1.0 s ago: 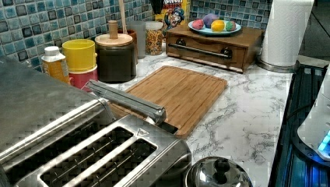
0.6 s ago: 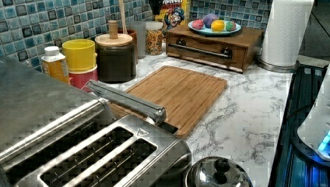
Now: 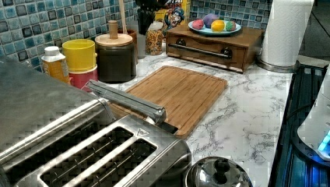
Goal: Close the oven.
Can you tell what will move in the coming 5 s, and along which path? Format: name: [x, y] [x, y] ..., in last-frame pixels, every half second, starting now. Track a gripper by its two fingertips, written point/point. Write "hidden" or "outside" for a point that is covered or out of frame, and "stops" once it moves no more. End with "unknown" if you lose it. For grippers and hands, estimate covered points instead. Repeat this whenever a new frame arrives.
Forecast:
oven door with metal handle: [114, 111] [114, 111] [114, 111] [114, 111] [114, 111] [114, 111] [114, 110] [114, 110] [112, 106] [104, 99] [97, 95]
black robot gripper: [143, 35]/[141, 34] [151, 56]/[148, 55] [144, 72]/[141, 70] [140, 82]/[136, 80] [137, 88]/[134, 87] [135, 95]/[131, 93] [133, 101]/[129, 99] [131, 107]/[127, 105] [129, 102]/[125, 100] [117, 86]/[112, 84] [107, 77]/[102, 76]

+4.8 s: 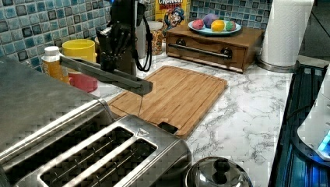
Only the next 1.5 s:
oven door with metal handle: [100, 96] [94, 95] [83, 97] [77, 99]
black robot gripper: [109, 76]/[104, 75] [104, 79]/[99, 77] [91, 77]/[86, 76] [90, 50]/[85, 49]

